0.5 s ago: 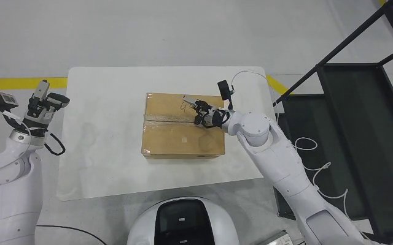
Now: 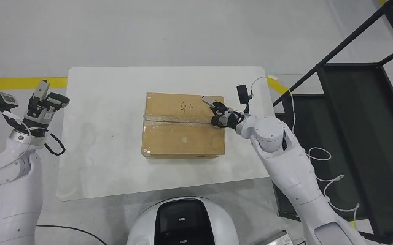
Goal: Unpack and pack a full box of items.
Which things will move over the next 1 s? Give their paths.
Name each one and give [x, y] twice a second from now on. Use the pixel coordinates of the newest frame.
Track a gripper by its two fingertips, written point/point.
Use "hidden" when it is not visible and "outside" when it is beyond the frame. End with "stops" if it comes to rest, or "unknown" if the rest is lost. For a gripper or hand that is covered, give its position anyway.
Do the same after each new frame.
robot's right gripper: [203, 95]/[213, 118] [223, 96]/[229, 120] [246, 93]/[246, 115]

